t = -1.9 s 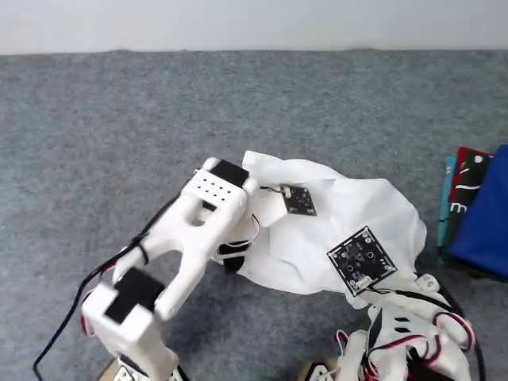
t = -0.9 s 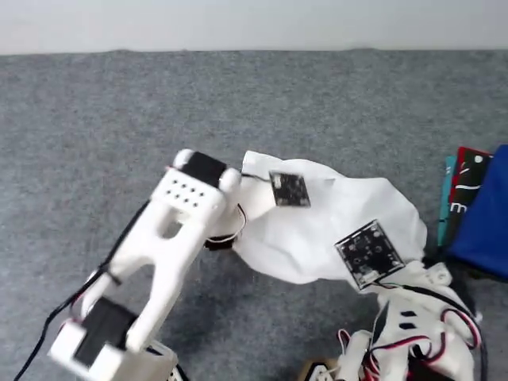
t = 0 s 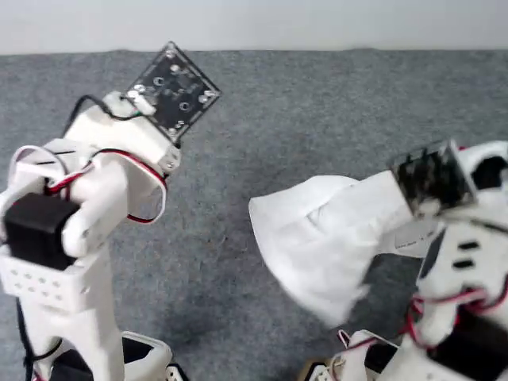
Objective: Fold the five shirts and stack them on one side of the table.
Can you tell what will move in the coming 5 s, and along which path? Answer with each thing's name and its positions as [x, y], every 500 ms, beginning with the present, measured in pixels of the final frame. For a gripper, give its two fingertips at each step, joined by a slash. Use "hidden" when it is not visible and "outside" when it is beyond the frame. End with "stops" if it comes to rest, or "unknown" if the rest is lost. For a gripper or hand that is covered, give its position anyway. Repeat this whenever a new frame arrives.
white printed T-shirt: [353, 235] [351, 236] [349, 237] [349, 237] [349, 237] [347, 233] [345, 233] stops
left gripper: [168, 137]/[162, 130] [231, 198]/[227, 183] [284, 252]/[284, 226] [304, 290]/[318, 255] [310, 289]/[318, 275] [297, 263]/[301, 253] [289, 249]/[295, 229] [286, 246]/[299, 214] [281, 292]/[305, 255] [279, 294]/[298, 257] [275, 302]/[293, 268]
right gripper: [486, 159]/[497, 156] [454, 197]/[463, 195] [436, 222]/[443, 220] [437, 224]/[444, 222] [437, 224]/[444, 222] [435, 222]/[443, 221] [425, 224]/[433, 222] [419, 225]/[426, 223] stops

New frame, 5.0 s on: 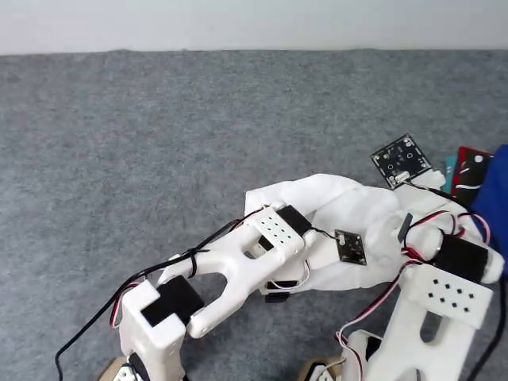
white printed T-shirt: [343, 233] [343, 233] [346, 215] [349, 198] [336, 179] [310, 161] [298, 190] [292, 246] [292, 221] [285, 195] [285, 196]
left gripper: [275, 302]/[293, 268] [283, 296]/[286, 289] [252, 216]/[250, 208] [222, 135]/[215, 128] [170, 93]/[164, 82] [98, 81]/[93, 70] [56, 130]/[50, 117] [51, 185]/[44, 172] [114, 150]/[108, 141] [150, 100]/[145, 92] [162, 98]/[153, 85]
right gripper: [419, 225]/[426, 223] [419, 225]/[426, 223] [433, 194]/[442, 189] [447, 163]/[459, 155] [484, 93]/[492, 85] [504, 84]/[506, 79] [505, 147]/[506, 143] [504, 194]/[506, 189] [464, 106]/[472, 96] [420, 64]/[427, 54] [402, 64]/[410, 53]

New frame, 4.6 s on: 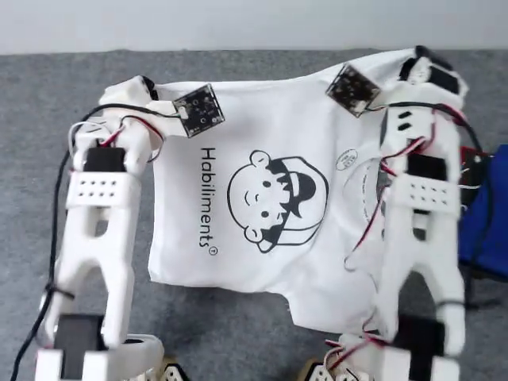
white printed T-shirt: [283, 190] [286, 197] [289, 204] [290, 207] stops
left gripper: [155, 90]/[150, 82] [164, 100]/[154, 86] [173, 110]/[157, 90] [177, 119]/[160, 96] [178, 128]/[162, 104] [179, 136]/[165, 112] [163, 148]/[150, 125] [142, 161]/[130, 139] [121, 173]/[111, 152] [121, 175]/[111, 154] [124, 183]/[113, 162]
right gripper: [411, 60]/[418, 49] [400, 65]/[408, 55] [389, 71]/[398, 60] [384, 88]/[397, 76] [384, 114]/[400, 99] [384, 139]/[404, 122] [377, 189]/[399, 171] [368, 246]/[392, 226] [359, 302]/[384, 281] [354, 310]/[380, 296] [346, 316]/[370, 310]

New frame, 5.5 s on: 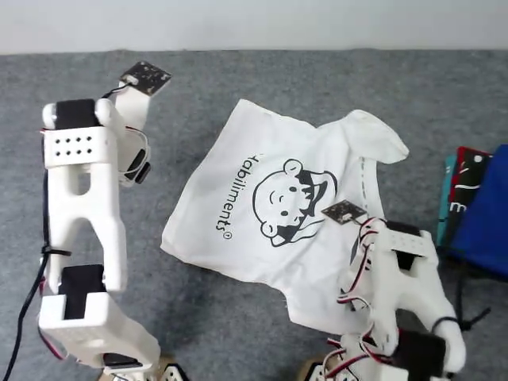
white printed T-shirt: [289, 212] [290, 209] [290, 207] [290, 207] [288, 206] [294, 175] [300, 144] [306, 113] [290, 173] [292, 208] [296, 200]
left gripper: [144, 181]/[133, 160] [153, 194]/[144, 172] [167, 226]/[159, 200] [176, 259]/[165, 226] [172, 252]/[168, 245] [152, 182]/[146, 173] [133, 111]/[123, 100] [113, 40]/[100, 27] [57, 82]/[34, 66] [70, 139]/[52, 124] [110, 142]/[99, 132]
right gripper: [350, 308]/[359, 306] [355, 287]/[361, 286] [359, 275]/[365, 274] [359, 275]/[365, 274] [359, 275]/[365, 274] [406, 197]/[412, 193] [454, 118]/[460, 112] [502, 40]/[506, 32] [503, 150]/[506, 143] [494, 180]/[503, 178] [470, 142]/[482, 143]

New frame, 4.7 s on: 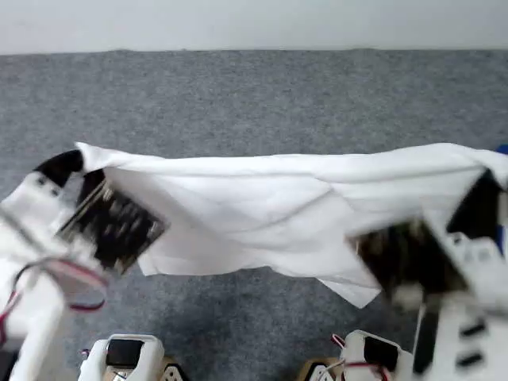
white printed T-shirt: [298, 216] [295, 190] [292, 164] [291, 145] [293, 160] [292, 183] [290, 189] [289, 191] [289, 193] [289, 196] [292, 191]
left gripper: [94, 165]/[81, 153] [121, 127]/[110, 117] [148, 89]/[140, 81] [174, 63]/[167, 57] [188, 89]/[183, 83] [184, 132]/[180, 127] [176, 155]/[172, 150] [173, 167]/[169, 161] [172, 165]/[166, 153] [173, 153]/[165, 133] [183, 151]/[176, 130]
right gripper: [487, 170]/[500, 171] [458, 124]/[469, 123] [428, 79]/[438, 75] [403, 45]/[412, 39] [393, 73]/[401, 69] [376, 156]/[383, 154] [373, 203]/[380, 201] [365, 237]/[372, 235] [361, 232]/[373, 225] [361, 202]/[380, 187] [352, 173]/[372, 157]

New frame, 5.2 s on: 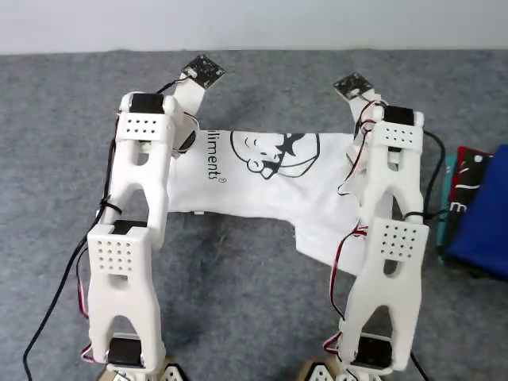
left gripper: [185, 152]/[179, 131] [195, 148]/[190, 127] [187, 152]/[181, 130] [206, 166]/[201, 143] [264, 195]/[266, 170] [321, 224]/[331, 197] [344, 250]/[358, 220] [342, 275]/[360, 240] [353, 260]/[357, 252] [355, 248]/[357, 240] [341, 225]/[345, 211]
right gripper: [352, 163]/[371, 148] [337, 148]/[358, 133] [338, 150]/[359, 134] [339, 151]/[360, 135] outside outside outside outside outside outside outside

